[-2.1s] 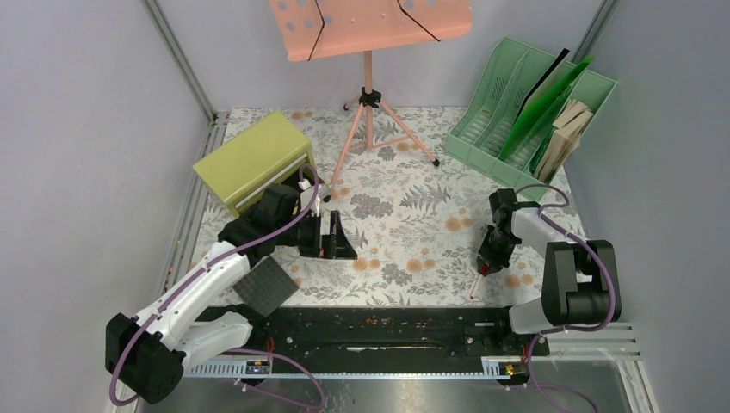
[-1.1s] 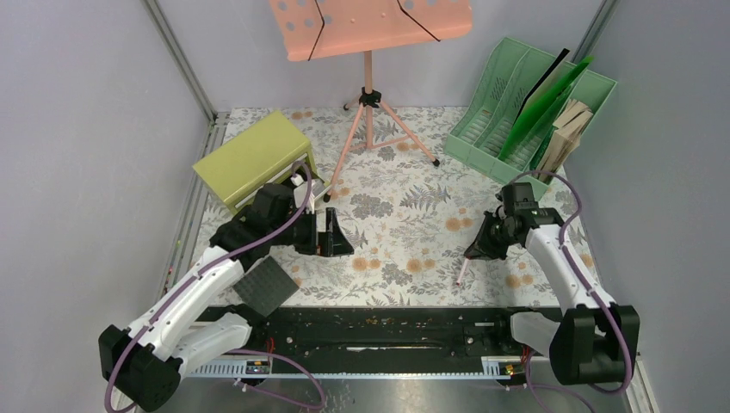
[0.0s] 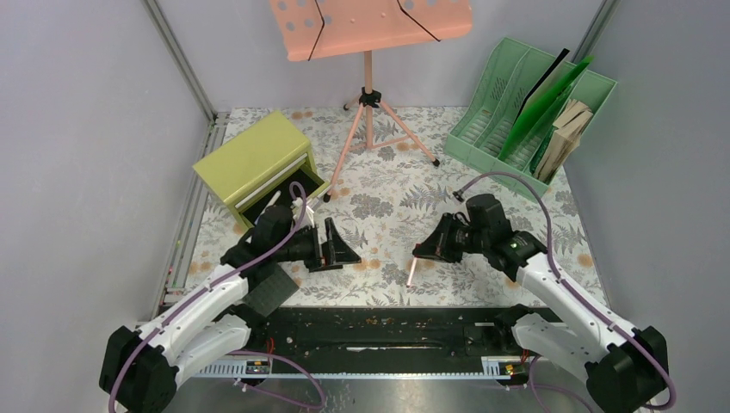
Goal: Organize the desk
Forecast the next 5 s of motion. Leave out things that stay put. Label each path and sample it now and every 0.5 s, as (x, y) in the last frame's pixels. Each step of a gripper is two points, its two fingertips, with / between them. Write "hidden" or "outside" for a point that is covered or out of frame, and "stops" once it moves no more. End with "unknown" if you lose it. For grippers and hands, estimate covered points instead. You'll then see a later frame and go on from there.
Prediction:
white marker with red cap: (413, 267) (390, 263) (381, 259) (381, 258) (374, 258) (339, 228) hidden hidden (275, 216) (275, 216) hidden
robot's left gripper: (343, 265)/(361, 259) (368, 267)/(380, 261) (382, 277)/(391, 275) (388, 275)/(389, 275) (381, 278)/(383, 278) (339, 246)/(341, 246) (292, 221)/(295, 222) (272, 204)/(275, 205) (262, 201)/(273, 205) (265, 203)/(276, 206) (293, 214)/(303, 218)
robot's right gripper: (415, 253)/(415, 253) (387, 252)/(387, 252) (381, 248)/(381, 248) (380, 244)/(385, 247) (386, 240)/(404, 250) (388, 248)/(406, 257) (388, 250)/(406, 260) (387, 250)/(404, 260) stops

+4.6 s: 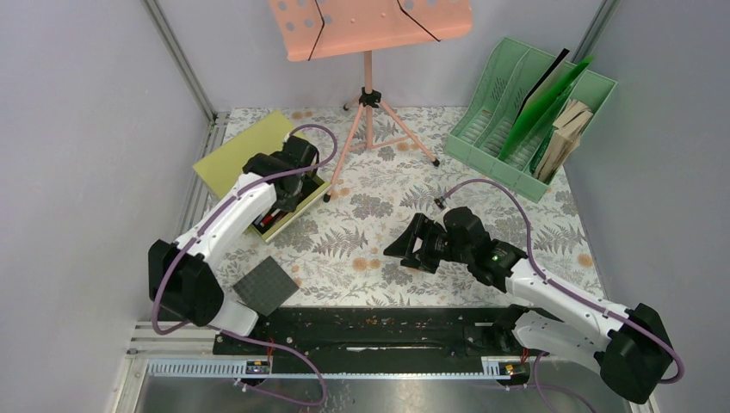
yellow-green bottom drawer: (278, 197) (278, 197) (272, 190) (267, 184) (264, 179) (261, 176) hidden hidden hidden (261, 175) (261, 175)
robot's left gripper: (269, 203)/(281, 206) (298, 219)/(308, 223) (300, 222)/(308, 227) (295, 221)/(302, 226) (282, 218)/(288, 222) (277, 213)/(278, 214) (272, 205)/(273, 206) (268, 201)/(268, 201) (269, 202)/(269, 202) (304, 204)/(308, 205) (318, 230)/(334, 232)
robot's right gripper: (384, 252)/(400, 262) (384, 253)/(400, 263) (386, 257)/(402, 267) (386, 257)/(402, 267) (386, 258)/(402, 268) (390, 262)/(407, 272) (392, 265)/(410, 274) stops

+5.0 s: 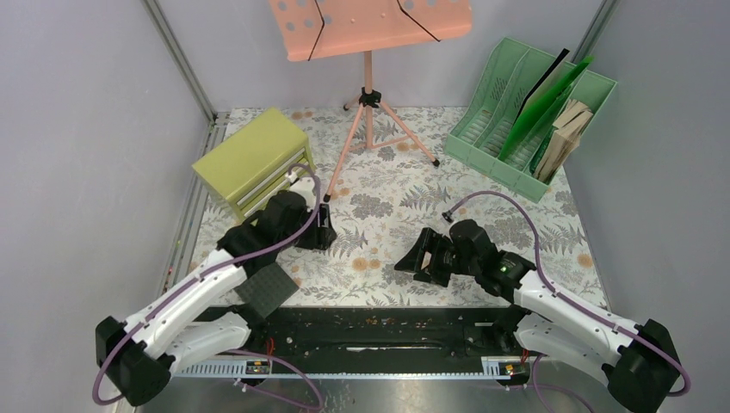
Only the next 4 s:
robot's left gripper: (317, 231)/(335, 234) (301, 237)/(330, 237) (278, 225)/(313, 227) (265, 215)/(300, 216) (257, 214)/(291, 212) (251, 207)/(283, 202) (245, 202)/(276, 196) stops
robot's right gripper: (395, 267)/(413, 276) (395, 268)/(416, 279) (411, 266)/(439, 274) (470, 229)/(505, 236) (490, 229)/(525, 235) (494, 219)/(527, 227) (492, 205)/(524, 214) (478, 202)/(511, 206) (478, 202)/(510, 206)

